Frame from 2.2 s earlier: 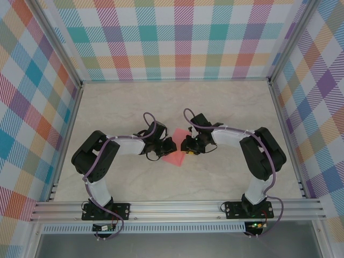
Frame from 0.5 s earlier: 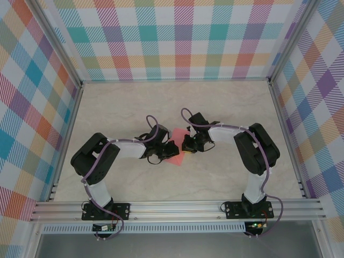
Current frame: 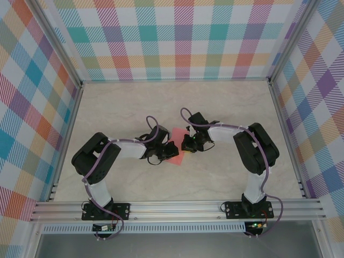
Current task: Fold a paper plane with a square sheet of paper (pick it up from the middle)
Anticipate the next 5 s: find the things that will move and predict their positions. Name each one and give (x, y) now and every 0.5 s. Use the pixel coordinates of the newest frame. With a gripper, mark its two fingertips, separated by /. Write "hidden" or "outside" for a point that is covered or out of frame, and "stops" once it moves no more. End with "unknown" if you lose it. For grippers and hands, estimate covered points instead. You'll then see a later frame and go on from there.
robot's left gripper: (178, 155)/(178, 154) (177, 155)/(178, 154) (177, 155)/(178, 154) (177, 152)/(178, 151) (176, 151)/(176, 151) (172, 147)/(173, 147) (164, 142)/(164, 142) (170, 143)/(170, 143) (168, 143)/(169, 143) (164, 138)/(165, 138) (172, 142)/(172, 142)

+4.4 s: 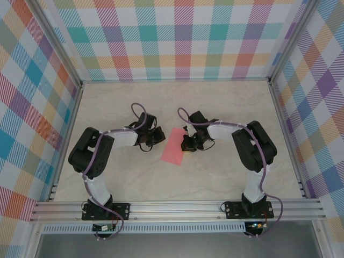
robot's left gripper: (163, 138)/(163, 138) (173, 140)/(173, 140) (172, 144)/(172, 144) stops
robot's right gripper: (183, 151)/(183, 151) (183, 151)/(183, 151) (183, 149)/(183, 149) (172, 153)/(172, 153) (172, 154)/(172, 154) (175, 157)/(175, 157) (179, 161)/(179, 161) (181, 158)/(181, 158) (174, 153)/(174, 153) (173, 152)/(173, 152) (183, 169)/(183, 169)

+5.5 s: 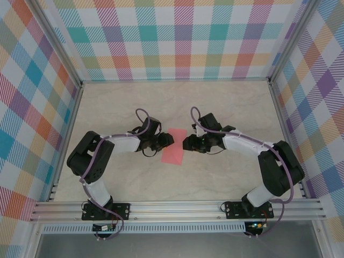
pink paper sheet: (175, 146) (175, 146) (175, 146) (175, 146) (175, 146) (176, 144) (175, 144) (169, 140) (161, 135) (151, 134) (156, 145)
robot's left gripper: (168, 145)/(173, 142) (161, 148)/(172, 141) (162, 152)/(174, 143) (163, 153)/(175, 144) (165, 151)/(177, 143) (169, 150)/(177, 145) (175, 147)/(178, 145) (175, 146)/(175, 146) (160, 130)/(160, 130) (157, 135)/(157, 135) (166, 148)/(167, 149)
robot's right gripper: (183, 148)/(190, 150) (179, 141)/(185, 142) (178, 145)/(183, 146) (179, 147)/(181, 147) (183, 147)/(183, 147) (185, 144)/(185, 144) (185, 144)/(185, 144) (189, 131)/(200, 134) (198, 127)/(214, 130) (215, 125)/(234, 131) (218, 127)/(236, 134)

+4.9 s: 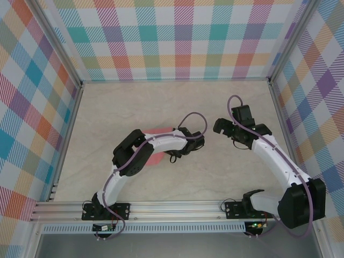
pink paper sheet: (156, 145) (160, 147) (160, 147) (161, 146) (161, 147) (164, 148) (169, 150) stops
robot's left gripper: (165, 147)/(166, 147) (173, 147)/(179, 150) (175, 149)/(185, 150) (145, 143)/(161, 138) (132, 159)/(148, 148) (140, 163)/(154, 151) (148, 166)/(161, 154) (162, 170)/(172, 158) (160, 170)/(170, 158) (151, 169)/(163, 158) (151, 170)/(163, 161)
robot's right gripper: (218, 127)/(236, 134) (214, 130)/(232, 137) (207, 133)/(220, 138) (178, 135)/(185, 137) (165, 142)/(172, 143) (170, 144)/(177, 145) (179, 152)/(187, 155) stops

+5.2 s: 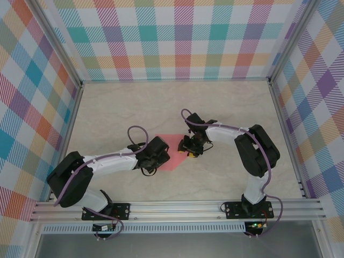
pink paper sheet: (171, 151) (171, 150) (171, 150) (171, 150) (171, 150) (173, 151) (178, 149) (183, 146) stops
robot's left gripper: (155, 165)/(165, 158) (143, 158)/(155, 149) (113, 153)/(126, 138) (104, 155)/(117, 140) (104, 157)/(116, 141) (104, 158)/(117, 142) (111, 160)/(122, 144) (131, 156)/(144, 144) (161, 147)/(172, 140) (178, 144)/(182, 142) (179, 147)/(182, 144)
robot's right gripper: (181, 152)/(188, 155) (180, 148)/(190, 150) (152, 157)/(165, 149) (153, 166)/(164, 157) (152, 168)/(163, 158) (154, 167)/(162, 160) (163, 158)/(166, 157) (176, 149)/(180, 149) (182, 147)/(191, 150) (187, 149)/(192, 153) (189, 151)/(194, 155)

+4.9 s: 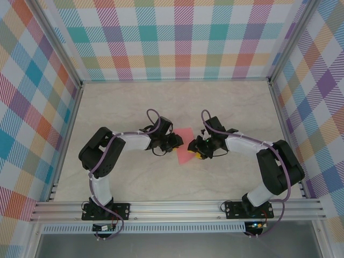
robot's left gripper: (179, 147)/(182, 144) (179, 147)/(183, 144) (179, 146)/(183, 144) (178, 144)/(182, 142) (177, 146)/(181, 144) (176, 145)/(179, 143) (174, 143)/(177, 141) (170, 146)/(173, 144) (170, 153)/(172, 151) (175, 155)/(177, 154) (177, 156)/(179, 155)
robot's right gripper: (188, 151)/(193, 154) (194, 155)/(196, 156) (190, 153)/(190, 153) (187, 155)/(187, 156) (185, 152)/(185, 152) (182, 149)/(183, 150) (181, 150)/(182, 150) (180, 149)/(181, 150) stops

